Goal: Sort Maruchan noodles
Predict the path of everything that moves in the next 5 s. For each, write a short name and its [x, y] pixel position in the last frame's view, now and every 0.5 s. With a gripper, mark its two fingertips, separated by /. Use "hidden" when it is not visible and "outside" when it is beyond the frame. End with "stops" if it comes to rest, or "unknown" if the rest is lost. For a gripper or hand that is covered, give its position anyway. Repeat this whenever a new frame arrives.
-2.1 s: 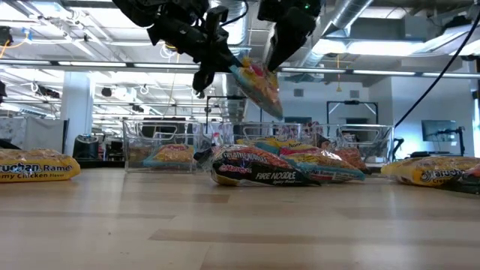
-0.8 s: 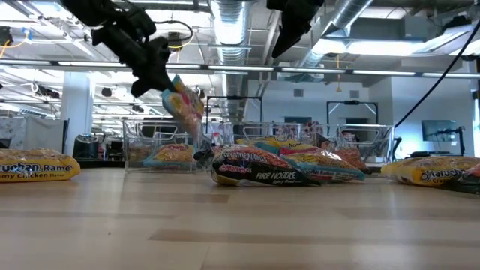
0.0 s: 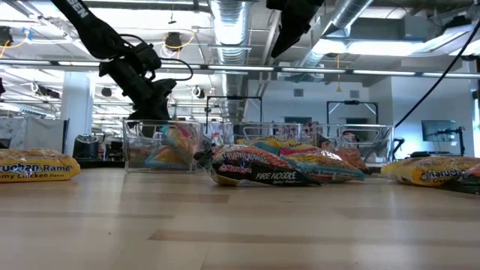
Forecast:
teal, yellow and pink ramen packet: [180, 144] [180, 146] [177, 147] [168, 149] stops
robot's left gripper: [172, 128]/[172, 128] [167, 132]/[171, 129] [161, 131]/[167, 127] [164, 111]/[170, 106] [171, 67]/[176, 60] [160, 33]/[164, 24] [151, 33]/[153, 22] stops
robot's right gripper: [272, 54]/[272, 57] [272, 54]/[272, 57] [272, 54]/[272, 57] [273, 55]/[273, 57] [283, 56]/[282, 60] [330, 59]/[330, 66] [378, 62]/[376, 71] [398, 47]/[396, 57] [407, 59]/[411, 67] [419, 97]/[431, 104] [427, 125]/[439, 127]

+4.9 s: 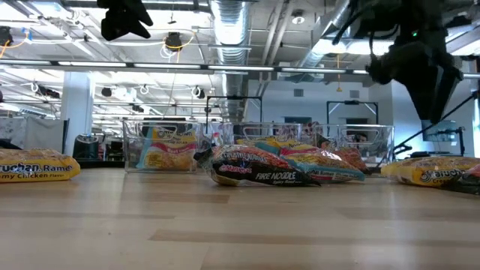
yellow creamy chicken ramen packet: [437, 171] [437, 172] [440, 172] [439, 167] [431, 143] [396, 87] [307, 44] [270, 34] [276, 35] [270, 56] [260, 93]
robot's left gripper: [150, 36]/[152, 26] [150, 36]/[152, 26] [150, 36]/[152, 26] [150, 36]/[152, 26] [150, 36]/[152, 26] [150, 36]/[152, 26] [150, 39]/[152, 30] [149, 40]/[153, 31] [149, 43]/[153, 34] stops
robot's right gripper: [425, 119]/[437, 122] [436, 149]/[446, 147] [452, 176]/[461, 171] [455, 168]/[456, 168] [448, 132]/[448, 132] [399, 69]/[400, 69] [302, 33]/[302, 33] [271, 29]/[271, 29] [282, 33]/[283, 33] [276, 50]/[276, 50] [266, 97]/[266, 96]

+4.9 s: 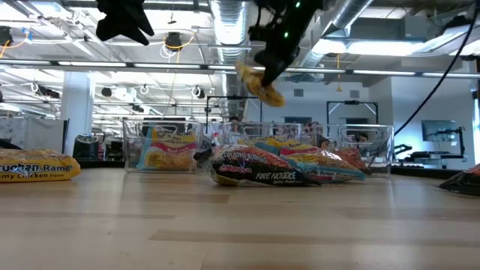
yellow creamy chicken ramen packet: [259, 84] [263, 127] [263, 131] [261, 141] [257, 149] stops
robot's left gripper: [148, 43]/[153, 36] [148, 43]/[153, 36] [148, 43]/[153, 36] [148, 43]/[153, 36] [149, 43]/[152, 36] [149, 43]/[152, 36] [149, 43]/[152, 36] [147, 44]/[151, 37] [145, 44]/[149, 35] [141, 42]/[143, 32] [133, 46]/[134, 37]
robot's right gripper: [264, 86]/[264, 85] [267, 124]/[268, 124] [263, 128]/[264, 128] [267, 141]/[267, 141] [257, 138]/[261, 136] [249, 131]/[255, 132] [252, 145]/[258, 145] [259, 124]/[265, 125] [268, 94]/[273, 98] [295, 83]/[298, 88] [346, 82]/[349, 86]

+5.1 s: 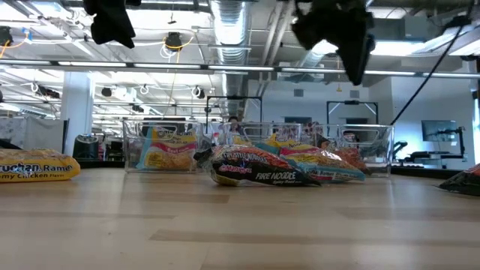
black and red fire noodle packet: [474, 180] [474, 180] [474, 180] [474, 180] [474, 180] [477, 175] [477, 166] [454, 136] [403, 101] [329, 78] [336, 88]
robot's left gripper: [133, 45]/[134, 37] [134, 45]/[134, 37] [133, 46]/[135, 36] [137, 44]/[140, 34] [136, 46]/[141, 37] [136, 48]/[141, 40] [136, 48]/[141, 40] [137, 48]/[140, 40] [138, 48]/[140, 40] [137, 50]/[140, 43] [136, 53]/[140, 48]
robot's right gripper: [356, 80]/[360, 85] [423, 68]/[431, 73] outside outside outside outside outside outside [382, 86]/[383, 86] [328, 71]/[328, 71] [336, 80]/[336, 80]

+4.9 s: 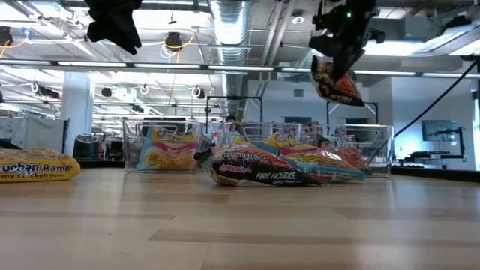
black and red fire noodle packet: [336, 83] [336, 108] [343, 133] [348, 142] [350, 148] stops
robot's left gripper: [136, 53]/[140, 47] [137, 53]/[142, 48] [145, 48]/[151, 43] [145, 49]/[150, 44] [144, 49]/[150, 45] [144, 50]/[150, 45] [148, 51]/[154, 45] [145, 38]/[151, 24] [89, 55]/[96, 41] [52, 85]/[60, 75] [30, 122]/[41, 116]
robot's right gripper: [335, 78]/[335, 78] [336, 101]/[336, 101] [341, 126]/[342, 126] [344, 135]/[347, 132] [340, 127]/[346, 125] [313, 96]/[318, 98] [298, 65]/[302, 67] [301, 50]/[305, 53] [301, 46]/[305, 49] [298, 30]/[303, 35] [295, 10]/[299, 18]

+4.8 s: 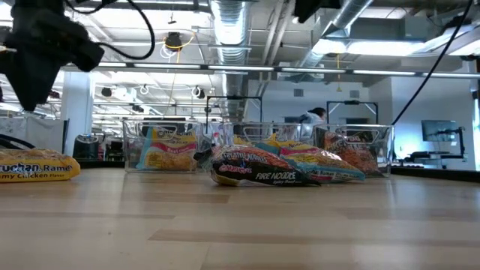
yellow creamy chicken ramen packet: [24, 166] [24, 166] [24, 166] [35, 165] [53, 166] [82, 166] [134, 167] stops
robot's left gripper: [30, 108]/[40, 101] [21, 139]/[35, 135] [6, 159]/[24, 157] [17, 162]/[23, 161] [63, 155]/[63, 155] [94, 156]/[94, 156] [139, 166]/[139, 166] [144, 144]/[144, 144] [160, 66]/[160, 66] [153, 21]/[153, 21] [147, 16]/[147, 16]
robot's right gripper: [297, 17]/[301, 24] [296, 8]/[300, 16] [296, 8]/[300, 16] [293, 8]/[298, 16] [290, 11]/[295, 19] [288, 21]/[294, 27] [289, 25]/[294, 31] [290, 25]/[296, 31] [283, 14]/[289, 24] outside/[242, 18] [177, 3]/[185, 22]

